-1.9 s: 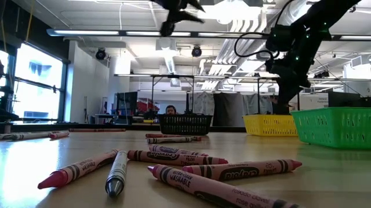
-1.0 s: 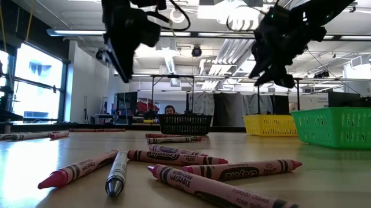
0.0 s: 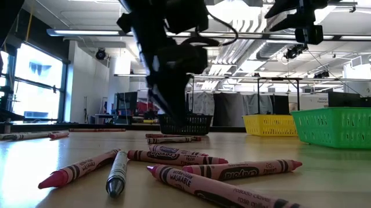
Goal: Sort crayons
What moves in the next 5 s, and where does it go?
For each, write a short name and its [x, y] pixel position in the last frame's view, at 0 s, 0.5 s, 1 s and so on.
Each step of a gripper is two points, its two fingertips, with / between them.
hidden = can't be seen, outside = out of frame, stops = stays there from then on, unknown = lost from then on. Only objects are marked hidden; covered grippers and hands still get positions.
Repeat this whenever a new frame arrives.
gray crayon: [171, 140] [169, 140] [169, 140] [169, 140] [169, 140] [169, 140] [167, 138] [166, 125] [196, 91] [176, 102] hidden
robot's left gripper: [183, 127]/[185, 126] [183, 146]/[186, 146] [199, 125]/[203, 124] [172, 125]/[175, 126] [172, 132]/[176, 133] [168, 138]/[172, 139] [159, 151]/[160, 152] [179, 113]/[179, 113] [198, 90]/[198, 90] [178, 101]/[178, 101] [172, 110]/[176, 110]
robot's right gripper: [268, 20]/[271, 31] [277, 15]/[279, 27] [277, 15]/[278, 27] [277, 17]/[278, 28] [276, 19]/[277, 30] [276, 21]/[277, 32] [274, 24]/[275, 34] [276, 12]/[276, 23] [263, 32]/[265, 39] [262, 42]/[266, 48] [263, 46]/[267, 51]

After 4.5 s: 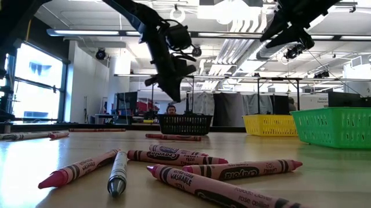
pink crayon: [179, 153] [179, 153] [179, 153] [179, 153] [179, 153] [179, 153] [179, 153] [181, 153] [202, 137] [250, 59] hidden
robot's left gripper: [178, 101]/[178, 101] [172, 110]/[176, 110] [195, 84]/[199, 82] [157, 67]/[160, 62] [78, 52]/[78, 52] [35, 35]/[34, 32] [28, 30]/[26, 27] [23, 28]/[19, 24] [30, 27]/[27, 24] [42, 26]/[41, 23] [60, 29]/[62, 26]
robot's right gripper: [262, 42]/[266, 48] [263, 46]/[267, 51] [261, 39]/[264, 46] [264, 30]/[266, 39] [229, 44]/[233, 55] [201, 65]/[212, 78] [170, 116]/[187, 121] [178, 153]/[195, 153] [197, 149]/[198, 149] [232, 30]/[232, 30] [333, 61]/[333, 61]

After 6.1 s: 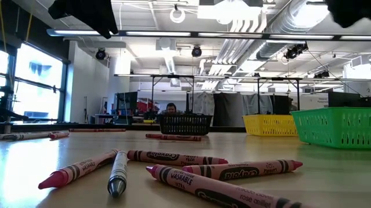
red crayon: hidden hidden hidden hidden hidden hidden [322, 80] [285, 99] [275, 112] [272, 105] hidden
robot's left gripper: [111, 38]/[117, 35] [111, 42]/[115, 40] [110, 43]/[114, 41] [111, 43]/[115, 40] [112, 43]/[116, 40] [124, 47]/[129, 44] [138, 54]/[143, 52] [147, 60]/[151, 59] [146, 64]/[149, 63] [144, 66]/[146, 65] [143, 66]/[146, 65]
robot's right gripper: outside outside outside outside outside [357, 52]/[357, 52] [319, 81]/[319, 81] [280, 102]/[280, 102] [272, 111]/[272, 111] [270, 103]/[270, 103] [271, 101]/[277, 102]

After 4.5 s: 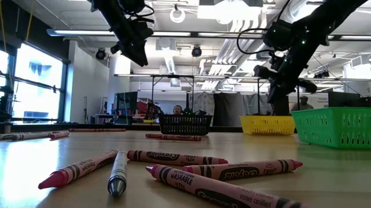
robot's left gripper: [144, 66]/[146, 65] [143, 66]/[146, 65] [147, 65]/[149, 64] [162, 50]/[165, 47] [171, 18]/[175, 11] [169, 6]/outside [169, 6]/outside [169, 7]/outside [169, 7]/outside [169, 8]/[172, 0] [171, 19]/[175, 13]
robot's right gripper: [270, 103]/[270, 103] [271, 101]/[277, 102] [297, 86]/[303, 89] outside outside outside outside outside outside outside [273, 48]/[273, 48]

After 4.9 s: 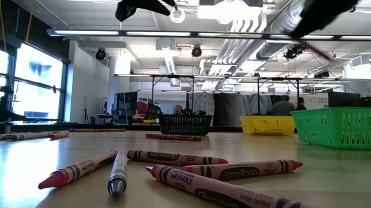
red crayon: [308, 46] [257, 77] [262, 101] [264, 110] hidden hidden hidden hidden hidden hidden hidden
robot's left gripper: [171, 14]/[174, 8] [171, 36]/[175, 33] [160, 48]/[163, 47] [159, 51]/[163, 49] [162, 51]/[165, 49] [168, 46]/[171, 43] [181, 22]/[184, 16] [179, 5]/outside stops
robot's right gripper: [290, 39]/[290, 40] [249, 73]/[249, 73] [252, 98]/[252, 98] [257, 105]/[260, 104] [278, 85]/[283, 89] outside outside outside outside outside outside

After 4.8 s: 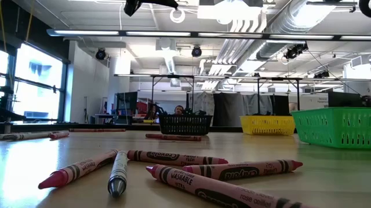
pink crayon: hidden hidden hidden hidden [362, 28] [355, 94] hidden hidden hidden hidden hidden
robot's left gripper: [179, 5]/outside [178, 5]/outside [178, 5]/outside [178, 6]/outside [178, 15]/[182, 10] [173, 32]/[177, 29] [169, 41]/[172, 39] [171, 42]/[174, 39] [176, 30]/[179, 25] [175, 3]/outside outside
robot's right gripper: outside outside outside outside outside [355, 93]/[355, 94] [360, 103]/[359, 104] [370, 86]/[367, 91] outside outside outside

